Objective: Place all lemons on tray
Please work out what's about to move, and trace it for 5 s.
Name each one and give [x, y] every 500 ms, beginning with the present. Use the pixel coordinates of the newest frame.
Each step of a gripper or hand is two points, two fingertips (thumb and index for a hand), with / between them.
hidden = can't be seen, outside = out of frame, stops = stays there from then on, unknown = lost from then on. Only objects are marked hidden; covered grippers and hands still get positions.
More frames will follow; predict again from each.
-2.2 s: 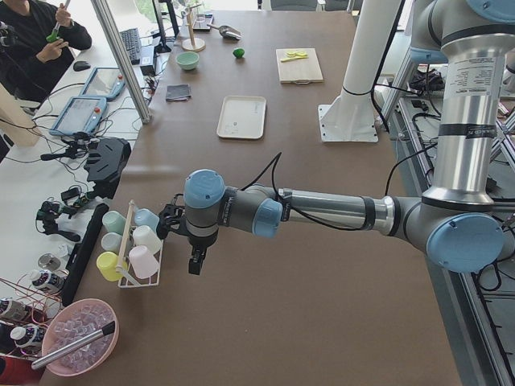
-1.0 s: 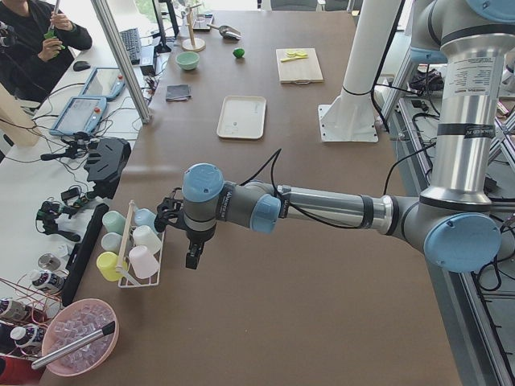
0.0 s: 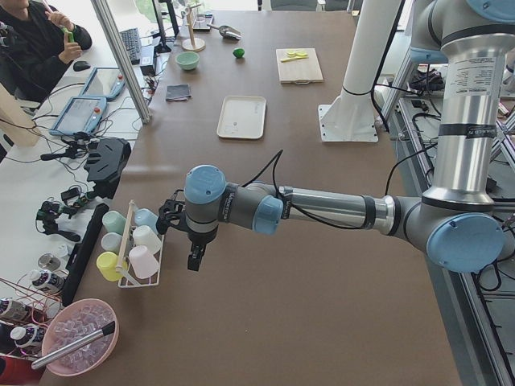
stick with green handle: [56, 18] [58, 26] [63, 28] [69, 29] stops
hand on the left: [66, 35]/[79, 45] [88, 46]/[97, 52] [95, 49]/[103, 55] [99, 52]/[111, 57] stops
hand on the right: [46, 12]/[50, 19] [84, 45]/[92, 49] [90, 50]/[100, 53] stops
robot's left gripper: [196, 266]/[205, 238] [198, 269]/[206, 241] [197, 267]/[205, 239] [192, 264]/[201, 237] [183, 260]/[194, 233] [181, 270]/[191, 242] [177, 263]/[186, 236] [179, 239]/[185, 214] [186, 226]/[191, 203] [190, 223]/[194, 200] [194, 219]/[199, 197]
robot's right gripper: [259, 13]/[259, 6] [259, 13]/[258, 6] [257, 13]/[256, 7] [253, 12]/[251, 6] [249, 16]/[247, 10] [243, 25]/[239, 19] [239, 35]/[235, 29] [239, 45]/[236, 39] [239, 52]/[236, 45] [241, 58]/[238, 50] [240, 60]/[238, 56]

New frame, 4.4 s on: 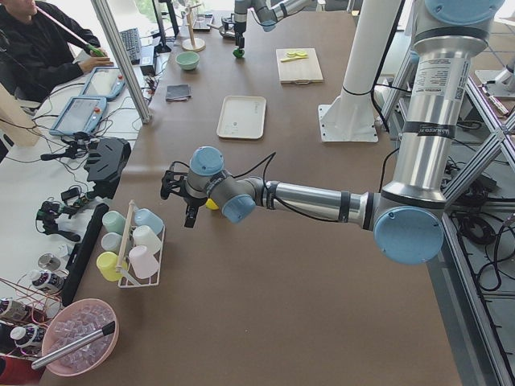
yellow lemon: [214, 201] [214, 201] [214, 201] [214, 201] [214, 201] [214, 201] [214, 201] [214, 201] [214, 200] [213, 199] [213, 189]
green lime: [238, 53] [236, 51] [233, 48] [231, 46] [229, 46] [228, 45] [227, 45] [227, 45] [227, 46] [230, 51] [235, 59]
robot's left gripper: [189, 223]/[194, 200] [193, 221]/[198, 198] [194, 218]/[199, 197] [196, 216]/[202, 195] [202, 207]/[202, 186] [208, 208]/[205, 188] [218, 211]/[214, 192] [220, 204]/[215, 185] [221, 207]/[216, 188] [220, 206]/[215, 189] [219, 197]/[215, 184]
robot's right gripper: [241, 56]/[237, 49] [241, 60]/[238, 55] [236, 57]/[234, 53] [232, 51]/[231, 47] [229, 50]/[228, 47] [227, 51]/[227, 47] [227, 51]/[226, 47] [227, 50]/[226, 47] [227, 50]/[226, 47] [230, 56]/[229, 53] [237, 67]/[237, 64]

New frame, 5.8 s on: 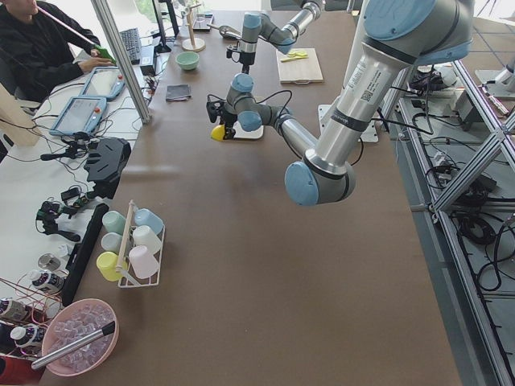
yellow lemon: [219, 133] [234, 122] [242, 119] [245, 121] stops
robot's left gripper: [224, 140]/[221, 128] [238, 128]/[235, 116] [247, 126]/[244, 114] [249, 129]/[246, 117] [243, 123]/[239, 108] [228, 129]/[228, 113] [202, 159]/[207, 143] [189, 204]/[198, 186] [186, 237]/[197, 214] [189, 262]/[201, 234] [191, 268]/[203, 240]
robot's right gripper: [242, 91]/[243, 86] [239, 101]/[240, 95] [239, 103]/[241, 96] [228, 85]/[231, 79] [222, 60]/[225, 56] [230, 40]/[231, 35] [239, 29]/[240, 22] [245, 23]/[245, 16] [253, 16]/[252, 10] [256, 13]/[255, 8] [257, 11]/[256, 6]

